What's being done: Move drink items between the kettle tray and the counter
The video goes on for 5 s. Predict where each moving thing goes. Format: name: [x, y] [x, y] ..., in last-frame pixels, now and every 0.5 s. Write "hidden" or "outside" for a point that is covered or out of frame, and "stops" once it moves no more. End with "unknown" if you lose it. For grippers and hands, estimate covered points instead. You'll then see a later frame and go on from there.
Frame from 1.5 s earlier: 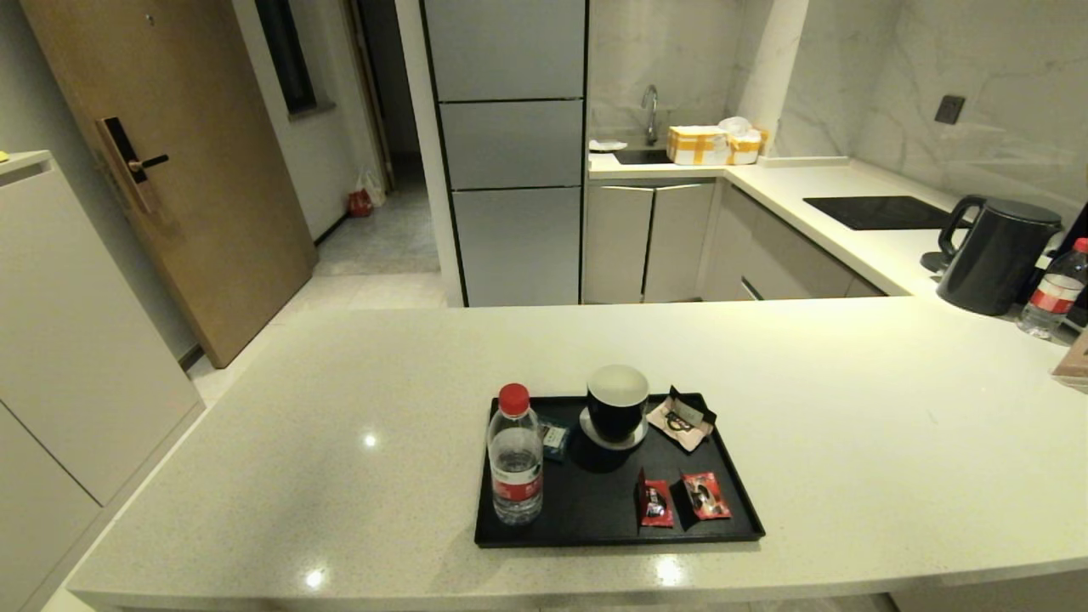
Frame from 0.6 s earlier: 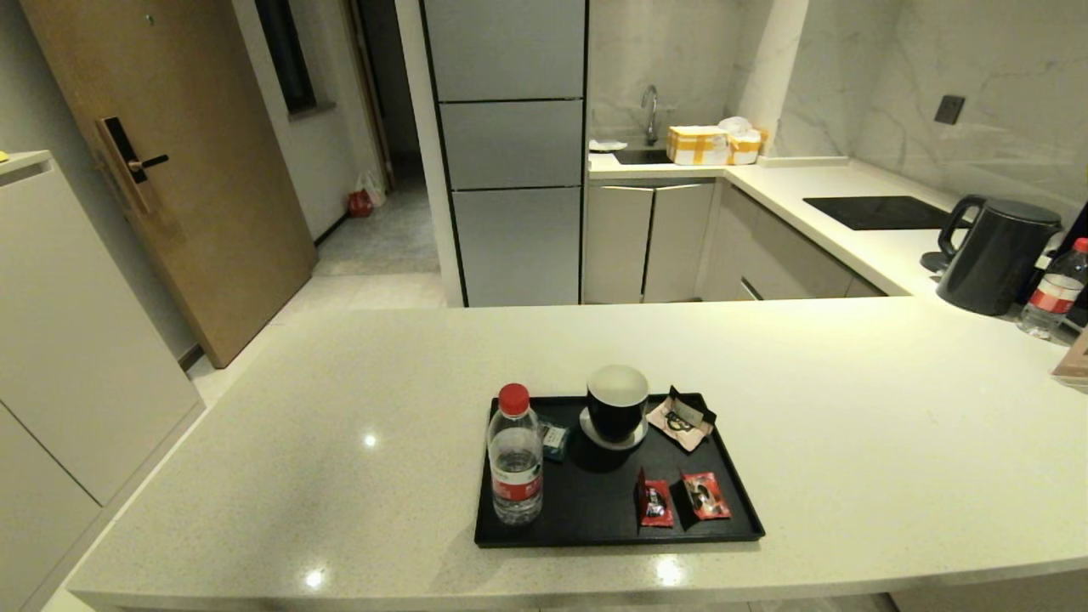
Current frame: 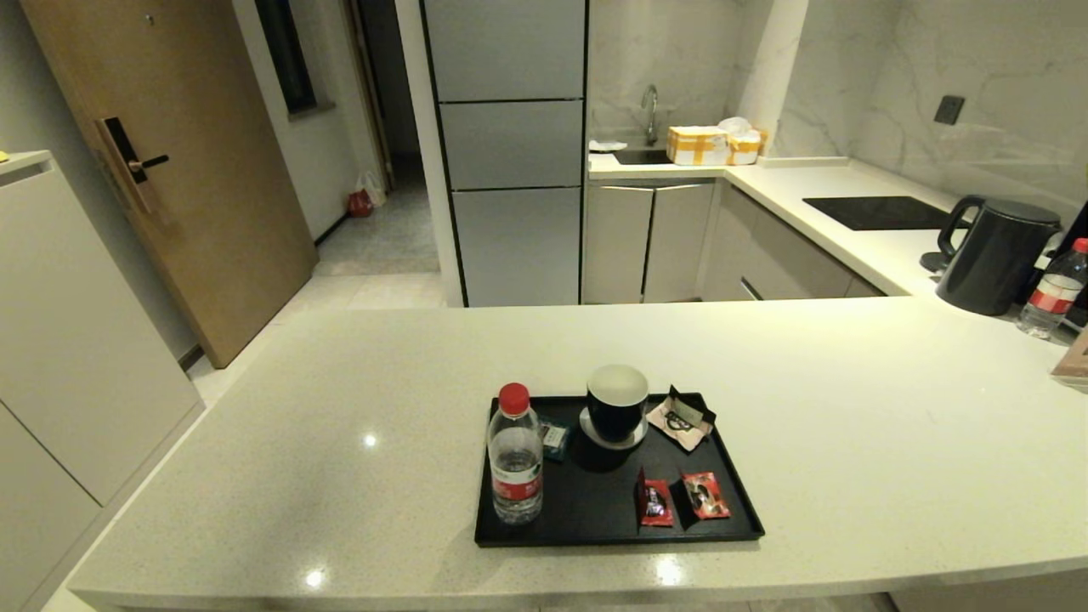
pale pink tea packet: [682, 418] [682, 418] [682, 418] [682, 418] [682, 418] [682, 418] [682, 418] [682, 418] [682, 418] [683, 417] [743, 421]
robot's right gripper: outside [901, 495] [787, 407] [743, 401] [735, 392] [732, 399] [716, 402] [712, 409] [706, 399] stops

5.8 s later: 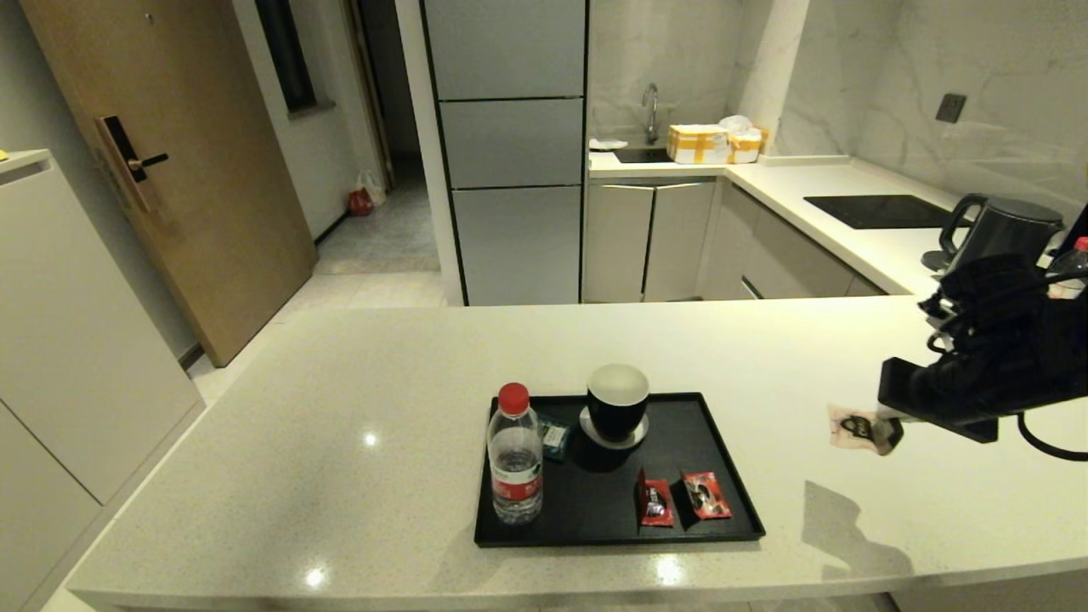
pale pink tea packet: [864, 430] [858, 459] [853, 485] stops
robot's right gripper: [891, 411] [917, 459] [877, 468] [866, 474] [913, 459] [1035, 503] outside outside outside outside outside

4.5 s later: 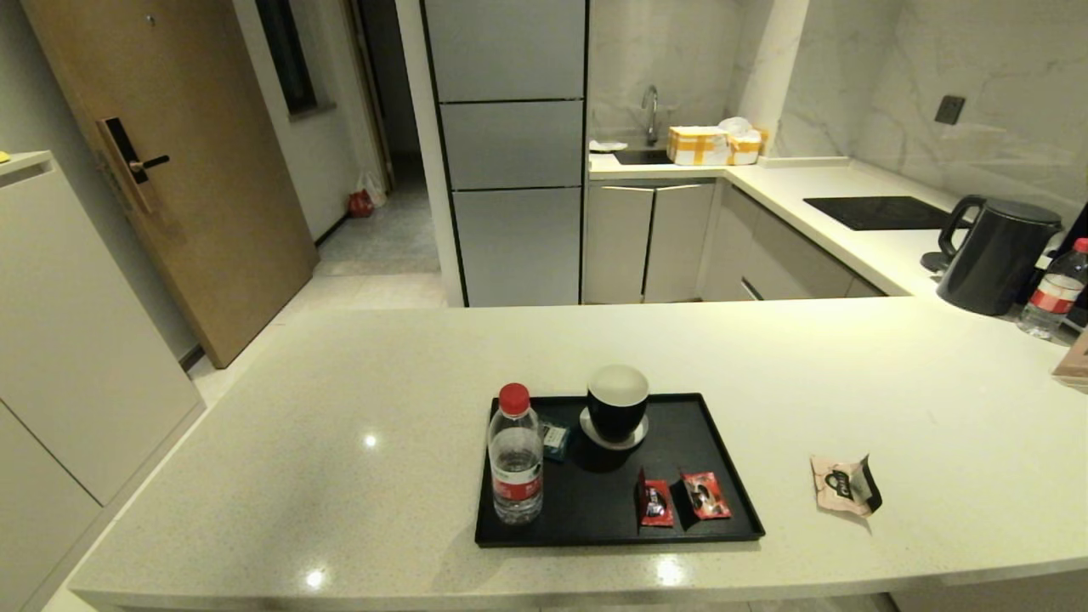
robot's left gripper: outside outside outside outside [138, 566] [364, 508] [463, 467] [486, 465] [499, 464] [514, 459] [506, 444]

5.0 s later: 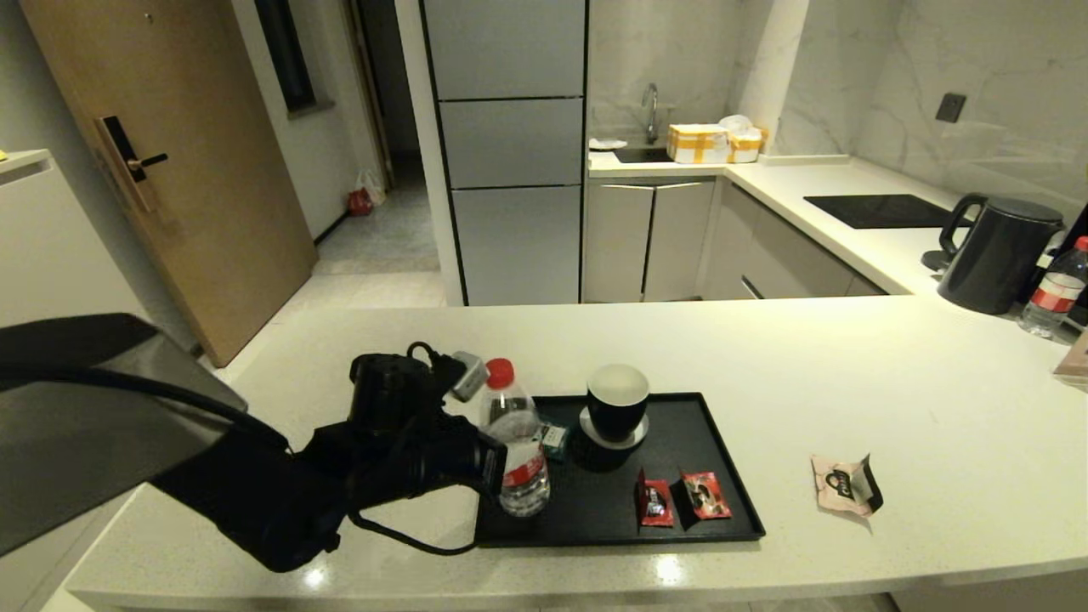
water bottle with red cap: [513, 440] [449, 407] [410, 392] [410, 403] [410, 414] stops
robot's left gripper: [506, 444] [422, 379] [406, 404] [408, 433] [407, 444] [405, 443] [389, 440] [327, 417] outside outside outside

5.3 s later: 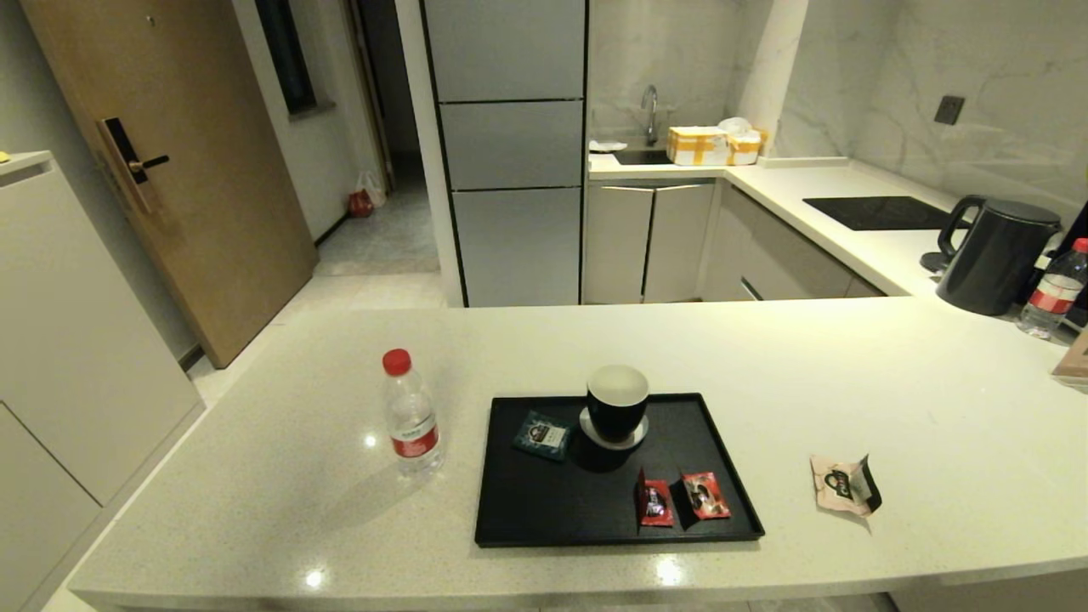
water bottle with red cap: [410, 418] [410, 418] [410, 418] [410, 418] [410, 418] [410, 418] [410, 418] [410, 418] [408, 416] [415, 412] [447, 415]
robot's left gripper: outside outside outside [214, 549] [335, 495] [370, 466] [389, 458] [393, 433] [401, 420] [420, 405] [503, 418]

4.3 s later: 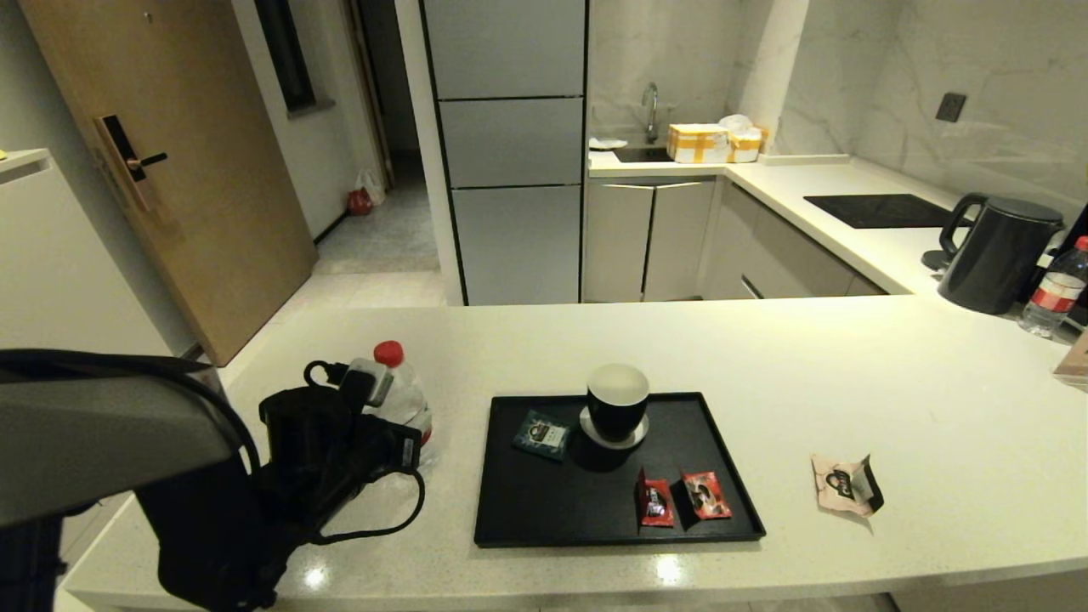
water bottle with red cap: [405, 411] [436, 414] [468, 417] [495, 424] [502, 441] stops
robot's left gripper: [403, 417] [486, 405] [498, 431] [490, 430] [496, 448] [498, 458] [498, 457] [464, 464] [320, 399] outside outside

